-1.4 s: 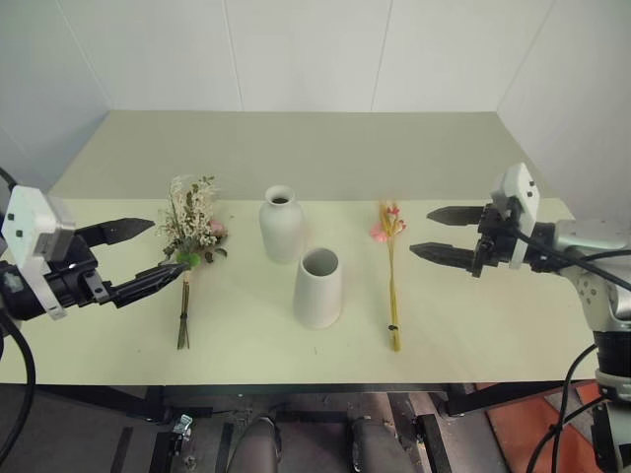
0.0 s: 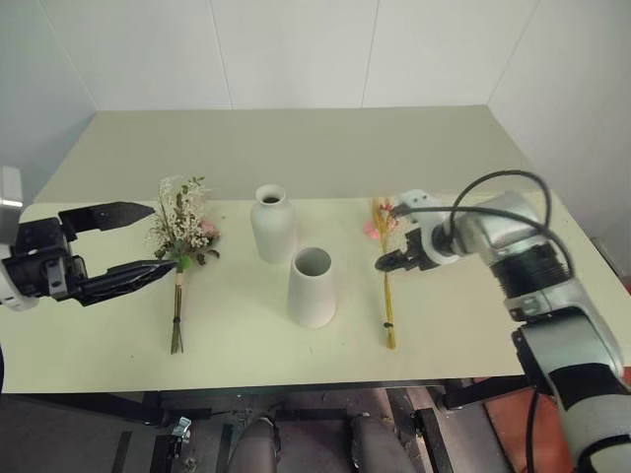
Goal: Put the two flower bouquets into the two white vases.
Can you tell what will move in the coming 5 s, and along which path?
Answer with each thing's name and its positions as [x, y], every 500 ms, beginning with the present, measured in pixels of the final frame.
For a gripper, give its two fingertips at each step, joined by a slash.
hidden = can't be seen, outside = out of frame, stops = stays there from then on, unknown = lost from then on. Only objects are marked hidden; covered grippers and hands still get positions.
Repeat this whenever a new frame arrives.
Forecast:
yellow wheat bouquet with pink flowers: [385, 263] [387, 200] [381, 80] [292, 11] [256, 58] [251, 117] [253, 127] [255, 126] [255, 126] [265, 126] [265, 126]
white and pink rose bouquet: [183, 248] [178, 250] [174, 252] [174, 252] [174, 252] [174, 252] [177, 251] [180, 249] [168, 236] [126, 84] [203, 93]
left gripper: [156, 210]/[177, 263] [152, 206]/[176, 257] [146, 204]/[176, 248] [147, 202]/[179, 244] [147, 204]/[178, 248] [127, 206]/[166, 240] [158, 243]/[176, 261] [188, 279]/[182, 282] [176, 270]/[173, 273] [166, 111]/[171, 116] [233, 133]/[237, 138]
right gripper: [381, 262]/[375, 266] [383, 206]/[378, 209] [373, 91]/[368, 94] [279, 11]/[274, 13] [244, 57]/[238, 59] [274, 117]/[250, 127] [319, 145]/[304, 170] [366, 173]/[369, 214] [378, 199]/[386, 241] [391, 224]/[402, 270] [398, 221]/[408, 268]

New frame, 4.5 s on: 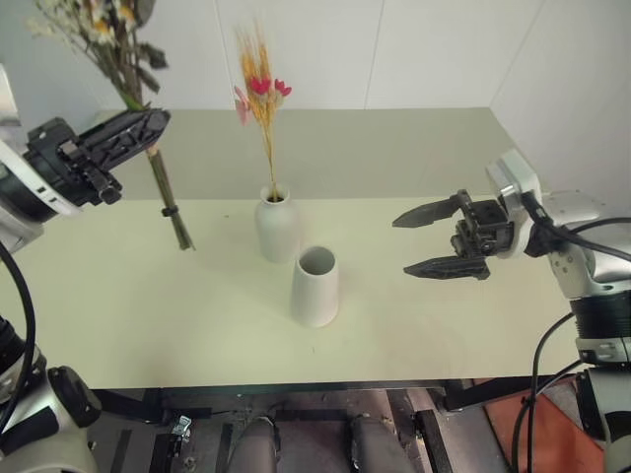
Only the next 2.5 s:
white and pink rose bouquet: [126, 84] [203, 93] [280, 103] [341, 128] [319, 156] [298, 183]
left gripper: [166, 111]/[171, 116] [233, 133]/[237, 138] [299, 155]/[304, 161] [351, 186]/[356, 192] [252, 209]/[263, 236] [154, 233]/[170, 281]
right gripper: [391, 224]/[402, 270] [398, 221]/[408, 268] [406, 219]/[414, 266] [411, 217]/[419, 265] [417, 220]/[423, 266] [423, 223]/[428, 266]

